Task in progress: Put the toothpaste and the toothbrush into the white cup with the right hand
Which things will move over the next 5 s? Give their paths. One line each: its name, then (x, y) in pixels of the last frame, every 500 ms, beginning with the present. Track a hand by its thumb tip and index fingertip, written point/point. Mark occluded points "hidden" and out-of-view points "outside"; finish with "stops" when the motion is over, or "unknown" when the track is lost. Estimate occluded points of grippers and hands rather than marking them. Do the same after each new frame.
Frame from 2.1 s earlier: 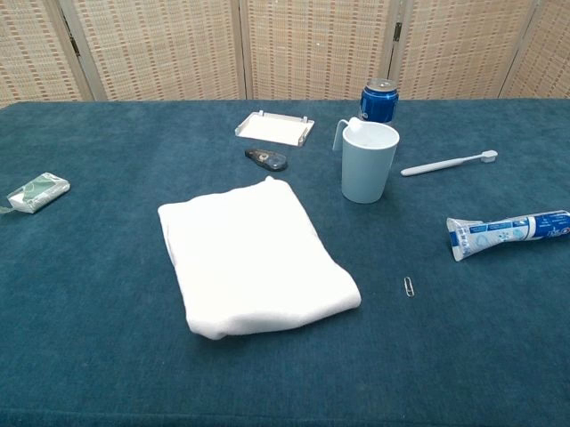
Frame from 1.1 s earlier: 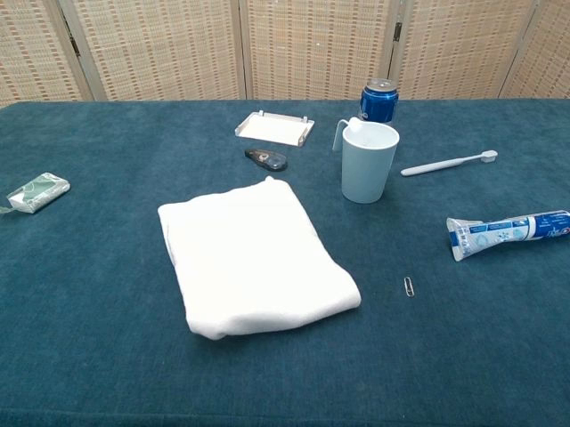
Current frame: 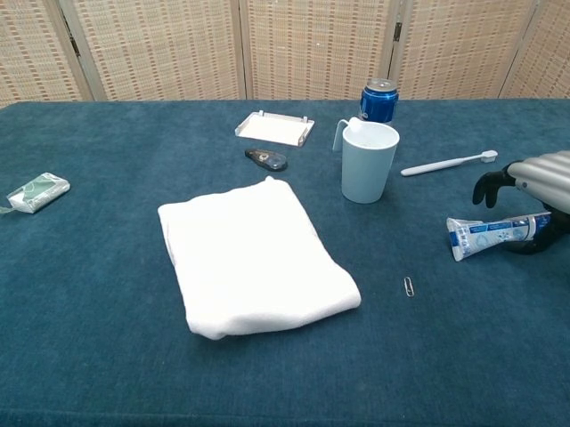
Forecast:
blue and white toothpaste tube: (517, 230) (506, 223) (509, 222) (516, 222) (514, 217) (492, 168) (448, 62) (381, 16) (370, 44) (368, 74) (364, 105)
right hand: (506, 247)/(490, 206) (476, 243)/(457, 208) (473, 241)/(463, 213) (487, 240)/(473, 213) (488, 229)/(476, 204) (469, 163)/(469, 145) (450, 36)/(463, 25) outside (372, 16)/(385, 9) (369, 44)/(381, 35) (362, 78)/(375, 64)

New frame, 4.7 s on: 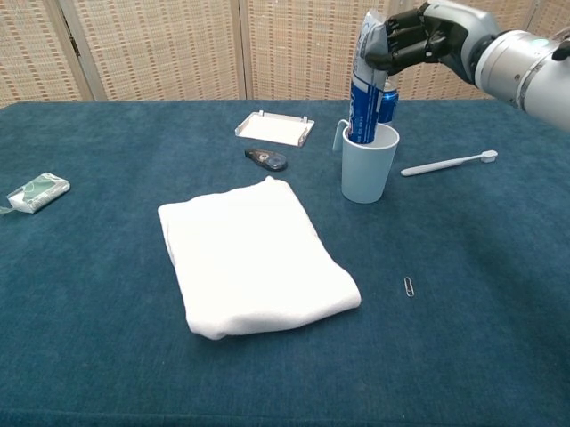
blue and white toothpaste tube: (367, 89) (362, 116) (362, 125) stops
white toothbrush: (450, 164) (450, 164) (450, 164) (450, 164) (450, 164) (450, 164) (450, 164) (450, 164) (454, 169) (457, 176) (460, 197)
right hand: (366, 59)/(379, 47) (360, 91)/(372, 76) (362, 107)/(375, 85) (373, 94)/(374, 44) (440, 49)/(431, 10) (466, 102)/(457, 87) (485, 135)/(474, 137) (490, 137)/(477, 147) (478, 149)/(469, 160) (472, 164)/(460, 172) (488, 186)/(471, 196)

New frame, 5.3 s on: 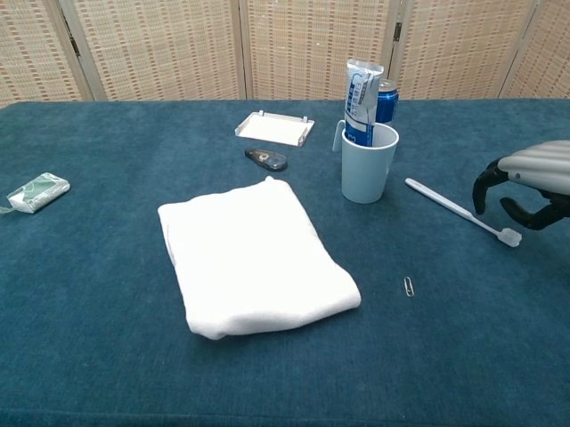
white toothbrush: (462, 212) (462, 212) (468, 212) (491, 213) (496, 212) (497, 212) (490, 207) (485, 205) stops
right hand: (501, 200)/(480, 213) (455, 190)/(437, 201) (443, 193)/(426, 204) (490, 190)/(472, 193) (523, 211)/(500, 182) (511, 220)/(486, 186) (473, 208)/(452, 177) (476, 197)/(463, 179) (487, 200)/(478, 189) (481, 207)/(473, 198) (479, 207)/(473, 199)

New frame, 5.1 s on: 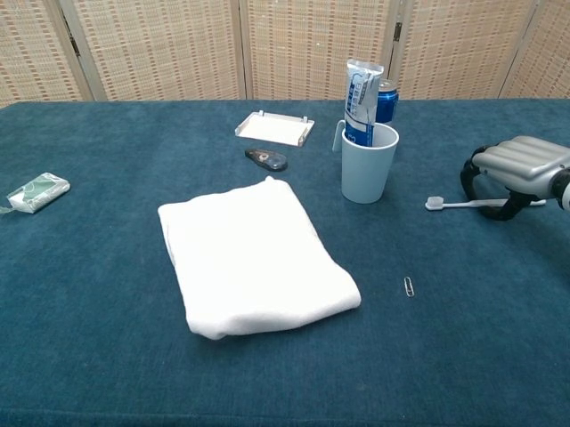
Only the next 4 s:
white toothbrush: (485, 204) (486, 195) (466, 130) (437, 61) (393, 67) (372, 93) (356, 134) (351, 136) (351, 136)
right hand: (478, 207)/(473, 199) (482, 197)/(478, 192) (465, 137)/(460, 126) (435, 68)/(421, 55) (391, 75)/(382, 62) (376, 88)/(377, 68) (403, 90)/(397, 43) (438, 79)/(433, 15) outside

